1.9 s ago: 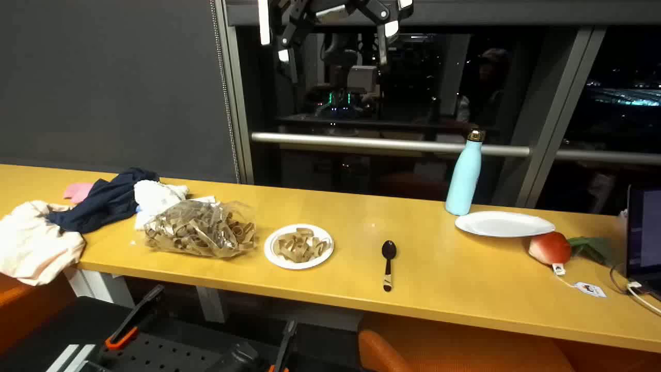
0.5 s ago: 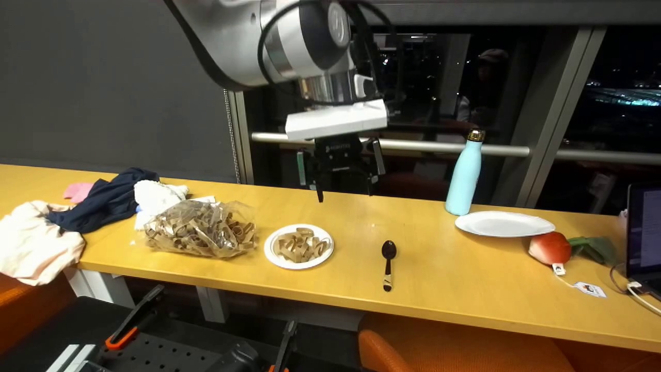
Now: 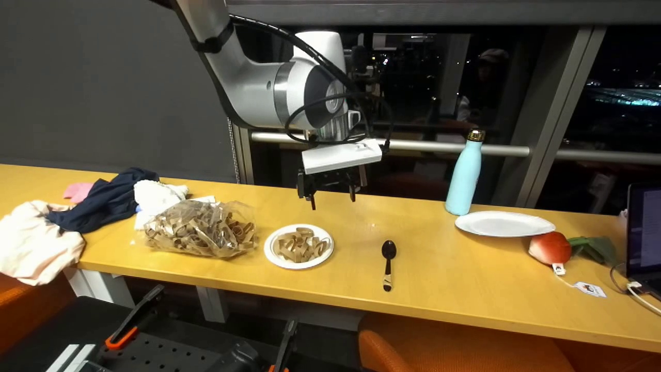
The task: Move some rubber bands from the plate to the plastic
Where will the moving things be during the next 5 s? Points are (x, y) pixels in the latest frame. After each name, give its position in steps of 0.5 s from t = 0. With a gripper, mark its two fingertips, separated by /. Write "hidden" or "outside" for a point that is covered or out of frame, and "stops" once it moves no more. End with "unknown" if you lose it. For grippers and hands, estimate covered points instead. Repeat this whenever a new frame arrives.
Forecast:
clump of tan rubber bands: (299, 248) (299, 248) (299, 248) (299, 248) (299, 248) (299, 248) (299, 248) (299, 248) (299, 245) (295, 235) (277, 221)
gripper: (352, 200)/(316, 208) (319, 205)/(286, 207) (318, 211)/(283, 211) (317, 221)/(284, 224) (312, 222)/(279, 228) (310, 230)/(277, 237) (308, 244)/(274, 252) (314, 249)/(285, 255) (307, 247)/(298, 250) (299, 239)/(297, 240) (284, 214)/(282, 215)

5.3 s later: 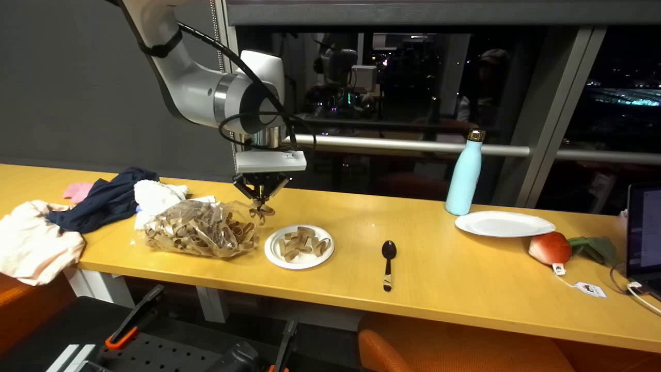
clump of tan rubber bands: (261, 212) (244, 225) (230, 236) (228, 235) (214, 229) (212, 228) (213, 229) (216, 230) stops
gripper: (263, 208)/(262, 208) (233, 215)/(231, 215) (228, 233)/(226, 233) (239, 236)/(237, 236) (217, 222)/(213, 222) (222, 217)/(201, 218) (213, 218)/(205, 218) (221, 218)/(196, 216) (245, 229)/(213, 226) (287, 232)/(249, 230) (326, 239)/(291, 240)

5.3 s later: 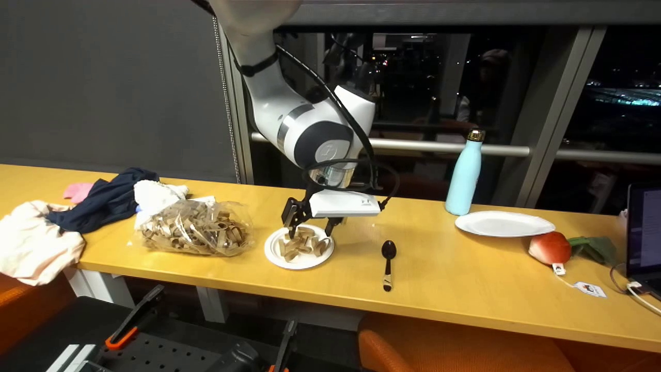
small white paper plate: (299, 247) (299, 247) (308, 246) (315, 253) stops
clump of tan rubber bands: (299, 243) (302, 243) (309, 244) (314, 246) stops
gripper: (325, 234)/(292, 236) (326, 240)/(294, 242) (320, 239)/(289, 241) (308, 234)/(277, 236) (307, 235)/(273, 237) (331, 247)/(295, 252) (349, 242)/(314, 248) (346, 236)/(312, 242) (337, 234)/(305, 240) (335, 237)/(302, 242) (331, 247)/(298, 251)

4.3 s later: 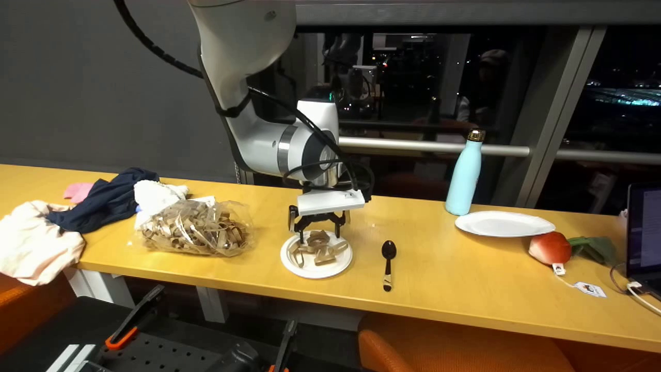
clump of tan rubber bands: (220, 230) (220, 230) (220, 230) (220, 230) (220, 230) (220, 230) (219, 230) (219, 230) (215, 231) (210, 237) (208, 242)
clump of tan rubber bands: (315, 247) (315, 247) (316, 249) (314, 248) (303, 235) (277, 227) (259, 224) (242, 221) (224, 222) (211, 228) (210, 237)
gripper: (335, 235)/(303, 241) (333, 243)/(300, 248) (325, 250)/(303, 253) (316, 249)/(313, 249) (305, 232)/(304, 232) (274, 225)/(272, 225) (259, 219)/(257, 219) (244, 216)/(243, 216) (224, 215)/(222, 215) (204, 222)/(202, 222) (212, 236)/(202, 234)

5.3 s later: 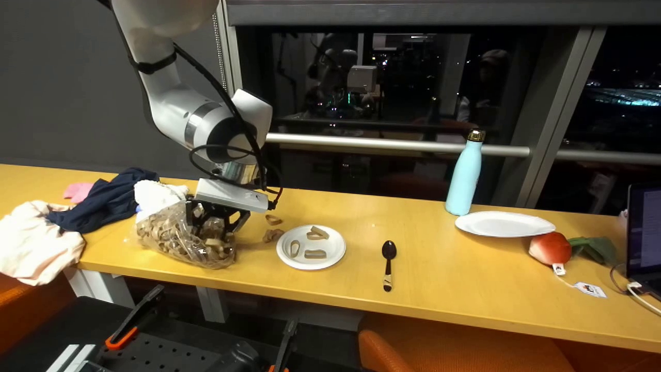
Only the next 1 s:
gripper: (219, 240)/(198, 237) (248, 243)/(210, 239) (274, 236)/(237, 235)

